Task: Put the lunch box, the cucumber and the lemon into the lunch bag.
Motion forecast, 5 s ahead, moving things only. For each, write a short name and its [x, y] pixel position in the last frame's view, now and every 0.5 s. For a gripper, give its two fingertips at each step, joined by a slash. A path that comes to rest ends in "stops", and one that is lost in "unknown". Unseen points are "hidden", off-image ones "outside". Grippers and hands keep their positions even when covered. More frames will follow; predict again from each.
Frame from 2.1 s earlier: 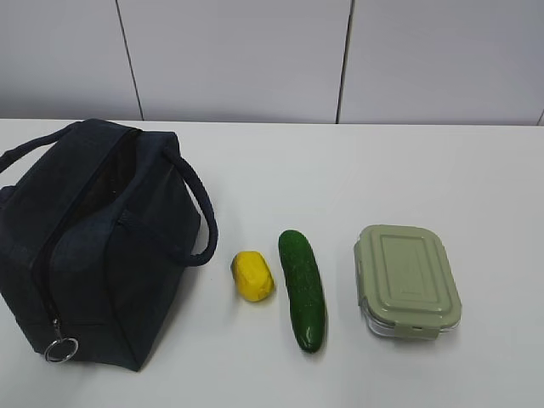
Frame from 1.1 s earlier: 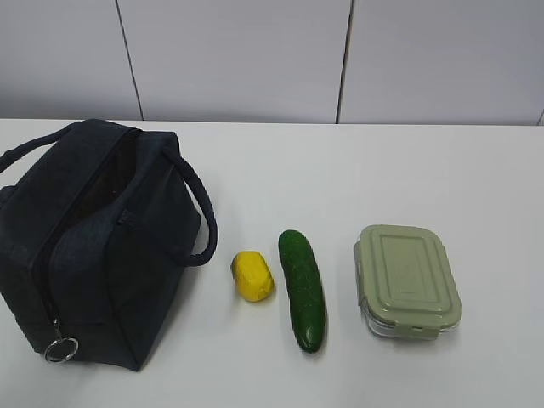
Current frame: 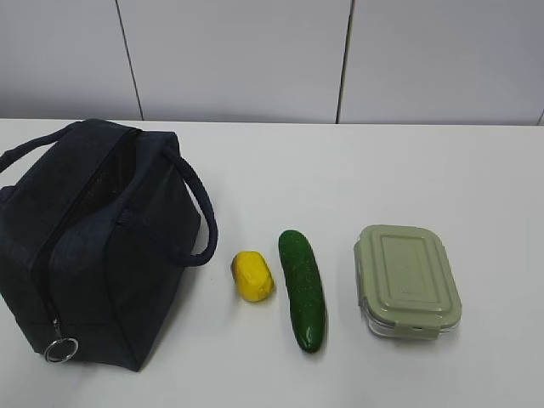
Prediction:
robot's right gripper: outside outside outside [486, 241]/[507, 251] [455, 247]/[473, 259] [474, 247]/[487, 263] [464, 267]/[480, 284] [455, 256]/[475, 281] [449, 265]/[465, 292] [445, 264]/[459, 292] [446, 259]/[461, 285]

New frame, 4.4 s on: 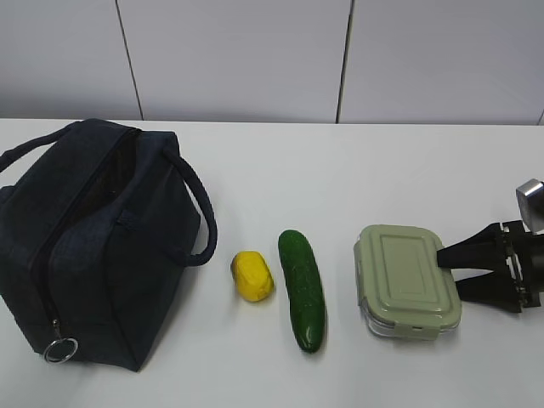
green-lidded lunch box: [408, 281] [408, 281] [408, 281] [408, 281] [408, 281] [404, 281] [401, 282] [394, 283] stops
robot's right gripper: [445, 264]/[459, 292] [447, 258]/[463, 285] [433, 263]/[449, 289] [427, 261]/[443, 285] [423, 264]/[438, 289] [415, 266]/[429, 290] [416, 269]/[427, 289] stops

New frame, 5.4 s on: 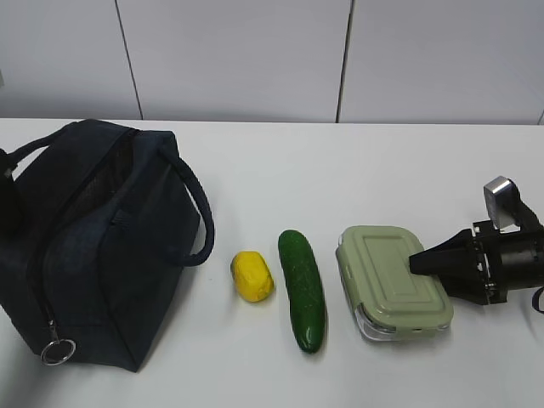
dark blue lunch bag: [97, 244] [90, 228] [63, 185] [76, 197] [83, 204] [83, 206] [83, 207] [84, 207] [85, 206] [92, 206] [101, 206]
green-lidded lunch box: [394, 283] [394, 281] [391, 280] [387, 275] [385, 264] [388, 243] [383, 220] [334, 191] [260, 137] [208, 121] [194, 141]
robot's left gripper: outside/[24, 228] [11, 202]/[12, 202] outside [12, 167]/[13, 167] [13, 165]/[14, 165] [13, 165]/[14, 165] [16, 170]/[17, 171] [16, 170]/[17, 171] [17, 171]/[18, 171] [29, 172]/[30, 172] [50, 168]/[51, 169]
robot's right gripper: [416, 270]/[424, 285] [415, 269]/[424, 286] [414, 269]/[422, 286] [401, 265]/[410, 282] [404, 258]/[415, 274] [407, 238]/[418, 255] [412, 208]/[422, 226] [357, 178]/[368, 195] [284, 119]/[295, 139] [238, 103]/[250, 125] [222, 119]/[234, 142]

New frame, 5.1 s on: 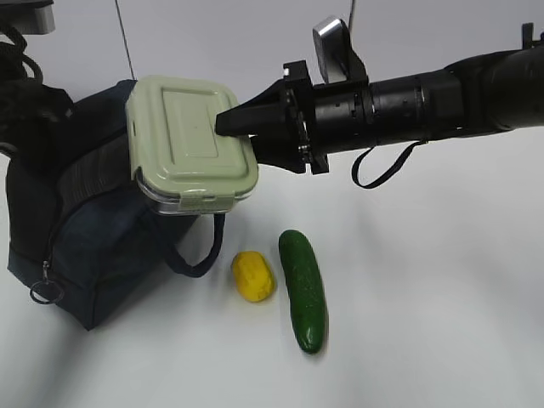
dark blue lunch bag: [102, 206] [107, 206] [116, 204] [125, 202] [129, 207] [127, 213] [120, 219] [113, 225] stops
green-lidded lunch box: [192, 145] [195, 172] [185, 168] [175, 164] [168, 173] [156, 182] [142, 195] [133, 216] [130, 225] stops
robot's left gripper: [54, 168]/[55, 168] [85, 162]/[86, 162] [96, 162]/[97, 162] [106, 164]/[107, 164] [110, 168]/[111, 168] [116, 168]/[117, 168] [124, 177]/[125, 177] [125, 178]/[126, 178] stops
robot's right gripper: [222, 124]/[234, 147] [223, 153]/[236, 174] [224, 162]/[235, 183] [208, 137]/[221, 157] [187, 147]/[204, 165] [172, 157]/[193, 171] [152, 176]/[174, 189] [137, 191]/[160, 204] [120, 184]/[147, 202] [184, 153]/[206, 172] [248, 161]/[273, 173]

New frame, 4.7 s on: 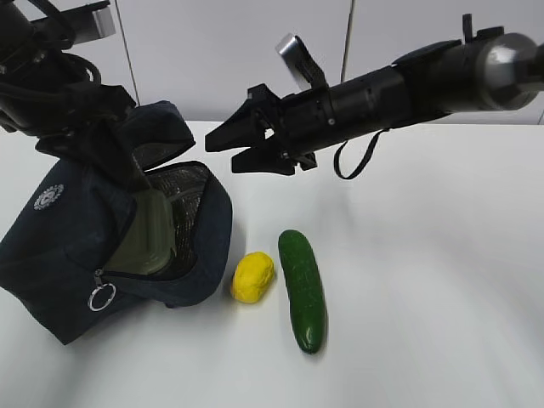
green-lidded lunch box: [130, 228] [130, 228] [128, 230] [127, 232] [126, 234] [125, 234] [125, 235] stops
green cucumber: [303, 290] [303, 290] [303, 290] [303, 290] [302, 291] [304, 261] [285, 202] [223, 195] [178, 217] [152, 221] [139, 228]
robot's left gripper: [129, 178]/[130, 178] [128, 178]/[129, 178] [121, 183]/[122, 183] [117, 188]/[118, 188] [116, 189]/[117, 189] [114, 192]/[115, 192] stops
robot's right gripper: [210, 145]/[232, 163] [282, 185]/[310, 191] [304, 247]/[336, 247] [291, 262]/[325, 257] [284, 282]/[317, 279] [289, 281]/[309, 279] [278, 198]/[297, 202] [221, 179]/[239, 189] [173, 195]/[190, 206] [148, 188]/[163, 200] [139, 204]/[160, 222]

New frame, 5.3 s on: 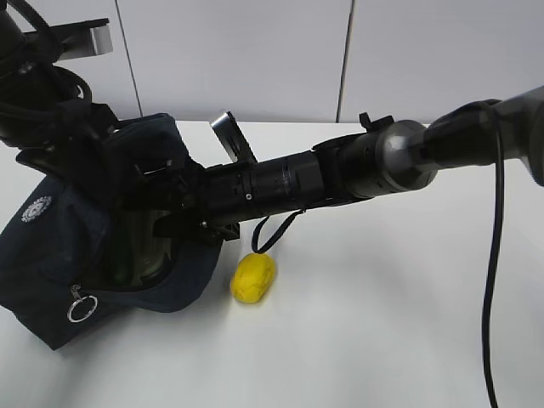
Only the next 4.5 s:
yellow lemon: [252, 277] [252, 277] [252, 277] [252, 277] [252, 277] [256, 265] [261, 247] [244, 221] [185, 189] [173, 201]
robot's right gripper: [132, 200]/[156, 223] [196, 177]/[218, 197] [254, 209]/[284, 218] [253, 258]/[289, 255] [242, 256]/[280, 255] [235, 275]/[272, 278] [240, 277]/[264, 279] [244, 222]/[268, 222] [173, 192]/[195, 198] [159, 200]/[187, 211]

